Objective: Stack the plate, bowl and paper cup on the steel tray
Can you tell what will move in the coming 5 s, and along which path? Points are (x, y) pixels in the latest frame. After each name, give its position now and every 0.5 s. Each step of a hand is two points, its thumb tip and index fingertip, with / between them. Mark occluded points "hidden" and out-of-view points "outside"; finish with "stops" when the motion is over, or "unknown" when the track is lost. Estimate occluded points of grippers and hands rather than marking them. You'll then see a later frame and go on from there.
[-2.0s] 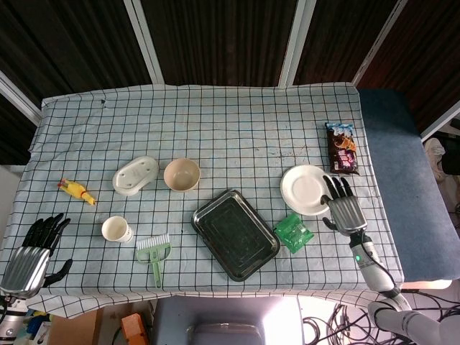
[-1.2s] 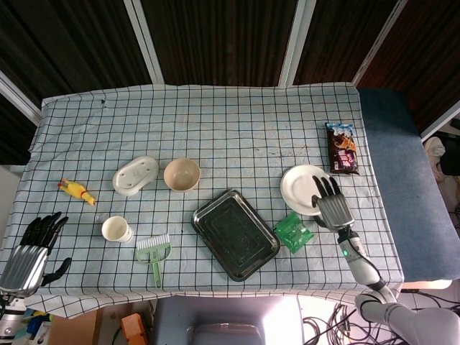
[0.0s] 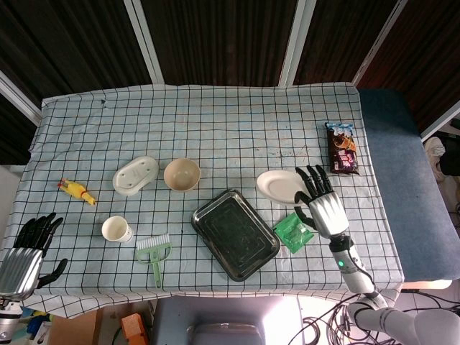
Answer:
white paper plate: (285, 188) (227, 219) (228, 221) (230, 223) stops
left robot hand: (66, 259)/(62, 218) (62, 262)/(57, 220) (60, 262)/(55, 221) (61, 263)/(56, 221) (61, 263)/(57, 222) (66, 263)/(63, 222) (86, 260)/(89, 222) (119, 246)/(126, 210) (148, 218)/(155, 183) (162, 198)/(169, 166) (172, 199)/(177, 185)
right robot hand: (296, 208)/(296, 201) (242, 237)/(237, 226) (238, 242)/(231, 232) (243, 244)/(229, 228) (250, 250)/(229, 220) (267, 246)/(251, 207) (275, 223)/(265, 183) (274, 201)/(266, 163) (301, 185)/(300, 145) (309, 183)/(308, 142) (317, 182)/(318, 139)

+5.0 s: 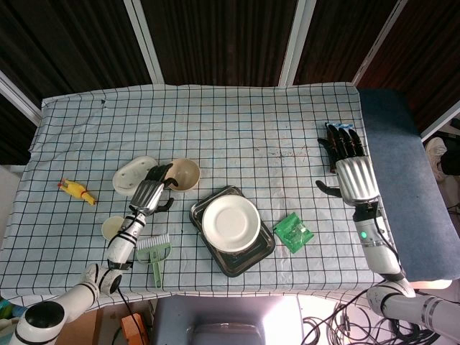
beige bowl: (182, 175) (183, 177) (197, 189) (221, 214) (232, 218) stops
white paper cup: (117, 229) (117, 229) (117, 229) (117, 229) (117, 229) (117, 229) (117, 229) (117, 229) (115, 227) (124, 221) (176, 226)
left robot hand: (172, 199)/(177, 185) (176, 194)/(178, 189) (185, 206)/(188, 201) (207, 231)/(210, 226) (219, 234)/(222, 229) (218, 239)/(227, 208) (175, 235)/(182, 205) (121, 238)/(123, 225) (117, 237)/(118, 226) (120, 235)/(122, 229) (168, 241)/(170, 236)
right robot hand: (317, 182)/(318, 139) (321, 183)/(324, 139) (330, 179)/(338, 135) (334, 178)/(342, 134) (331, 181)/(336, 137) (333, 181)/(341, 138) (329, 186)/(333, 143) (325, 192)/(331, 150) (324, 194)/(327, 153) (325, 195)/(328, 153) (332, 186)/(339, 143)

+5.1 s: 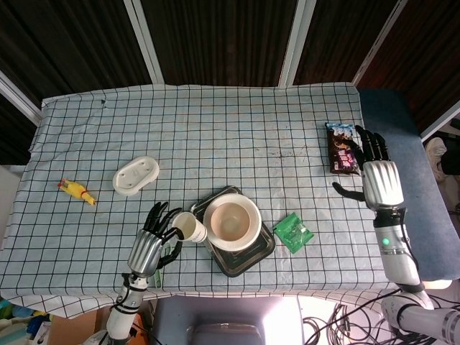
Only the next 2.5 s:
white paper cup: (189, 228) (217, 220) (225, 216) (231, 220) stops
left robot hand: (180, 242)/(182, 237) (208, 234)/(210, 229) (216, 229)/(220, 220) (208, 233)/(217, 206) (150, 240)/(155, 212) (55, 254)/(47, 218)
right robot hand: (333, 184)/(342, 140) (340, 177)/(350, 134) (344, 175)/(355, 131) (346, 178)/(357, 134) (359, 200)/(371, 152) (395, 252)/(412, 203)

